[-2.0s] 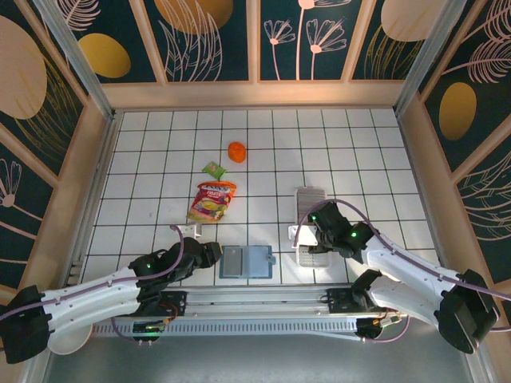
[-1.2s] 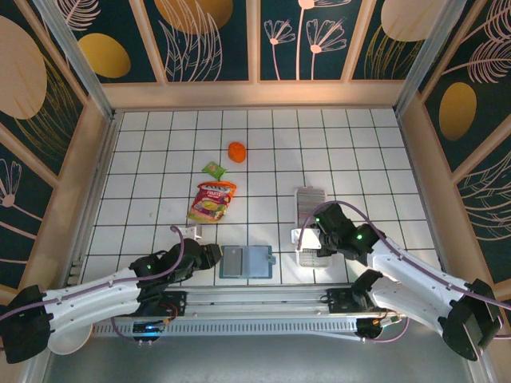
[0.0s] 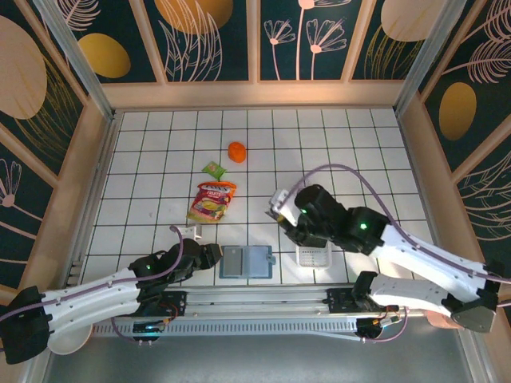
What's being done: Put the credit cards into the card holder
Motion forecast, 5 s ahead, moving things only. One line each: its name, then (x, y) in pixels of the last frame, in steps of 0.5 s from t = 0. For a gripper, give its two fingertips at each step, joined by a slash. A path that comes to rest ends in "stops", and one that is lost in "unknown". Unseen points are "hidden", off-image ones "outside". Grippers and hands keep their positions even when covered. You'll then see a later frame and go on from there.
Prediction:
black credit card: (279, 221) (251, 251) (247, 259) (246, 259) (245, 260) (244, 261) (244, 261) (244, 262) (242, 263) (240, 263) (238, 262)
robot's left gripper: (211, 250)/(219, 249) (219, 254)/(222, 253) (222, 258)/(224, 257) stops
robot's right gripper: (280, 218)/(280, 218) (255, 247)/(255, 247) (252, 252)/(252, 252) (253, 254)/(253, 254) (250, 255)/(250, 255) (249, 256)/(249, 256) stops

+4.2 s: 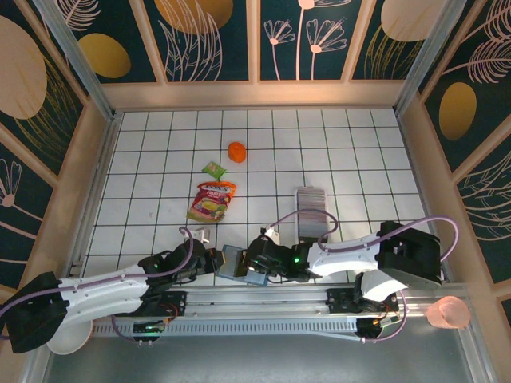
robot's right gripper: (248, 259)/(248, 259) (248, 259)/(248, 259) (247, 258)/(247, 258) (243, 257)/(243, 257) (236, 255)/(239, 255) (244, 252)/(254, 253) (251, 251)/(251, 251) (249, 254)/(249, 254) (246, 253)/(246, 253) (253, 257)/(260, 257) (261, 264)/(273, 266)

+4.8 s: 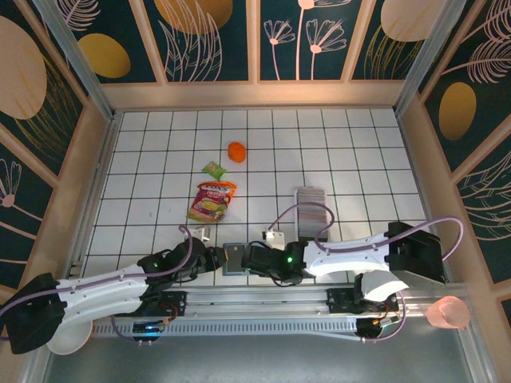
robot's left gripper: (222, 254)/(226, 254) (224, 255)/(227, 255) (224, 256)/(227, 255) (224, 257)/(226, 256) (224, 256)/(225, 256) (220, 252)/(222, 251) (209, 247)/(211, 246) (211, 247)/(214, 246) (213, 246)/(217, 245) stops
robot's right gripper: (256, 262)/(269, 264) (258, 264)/(270, 265) (254, 264)/(266, 266) (248, 262)/(259, 264) (240, 258)/(251, 260) (231, 257)/(242, 258) (220, 242)/(229, 240) (256, 221)/(263, 200) (309, 241)/(308, 210) (312, 242)/(311, 217) (311, 241)/(310, 221)

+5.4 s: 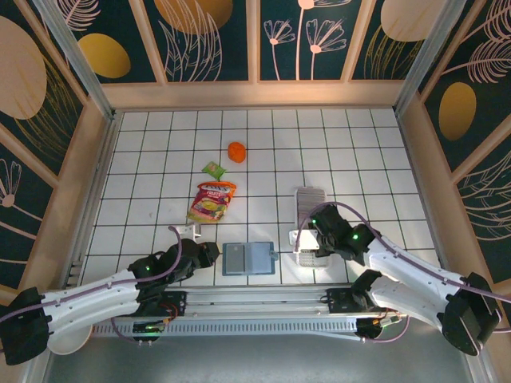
black credit card: hidden hidden hidden hidden (262, 247) (259, 248) (255, 251) (250, 254) (247, 256) (243, 258) (235, 258)
robot's left gripper: (216, 247)/(218, 246) (216, 247)/(218, 246) (216, 248)/(218, 247) (217, 248)/(218, 248) (222, 250)/(224, 250) (225, 255)/(227, 255) stops
robot's right gripper: (311, 240)/(311, 230) (312, 238)/(312, 234) (312, 235)/(312, 235) (300, 225)/(300, 225) (267, 221)/(267, 221) (257, 248)/(257, 248) (256, 253)/(256, 253) (254, 252)/(254, 252) (252, 255)/(252, 255) (250, 255)/(250, 255) (240, 254)/(240, 255)

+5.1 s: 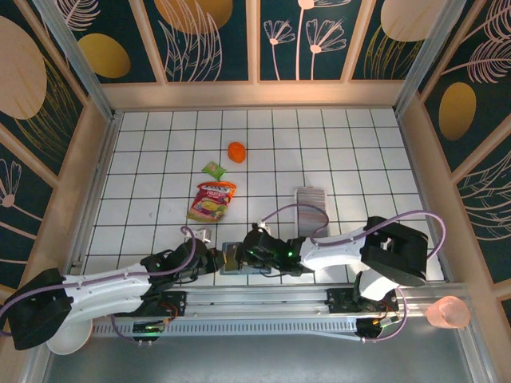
robot's right gripper: (238, 254)/(240, 255) (243, 255)/(251, 256) (251, 257)/(251, 257) (245, 256)/(245, 256) (249, 254)/(257, 254) (251, 260)/(264, 260) (254, 258)/(268, 259) (254, 260)/(267, 260) (250, 258)/(262, 259) (243, 256)/(255, 258) (234, 251)/(245, 253)

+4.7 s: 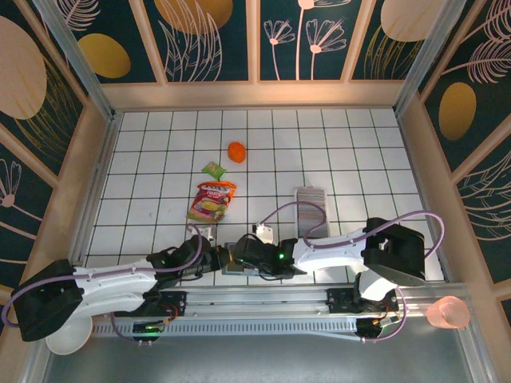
robot's left gripper: (230, 255)/(230, 255) (227, 254)/(227, 254) (226, 253)/(226, 253) (226, 254)/(226, 254) (227, 254)/(227, 254) (227, 254)/(227, 254) (226, 254)/(226, 254) (226, 255)/(226, 255) (225, 255)/(225, 255) (223, 254)/(223, 254) (215, 248)/(215, 248)
robot's right gripper: (241, 254)/(251, 256) (229, 249)/(240, 252) (224, 248)/(236, 250) (250, 268)/(261, 271) (256, 265)/(266, 269) (255, 265)/(265, 268) (250, 263)/(261, 266) (242, 260)/(254, 264) (237, 258)/(248, 261) (230, 255)/(241, 259) (224, 252)/(235, 255)

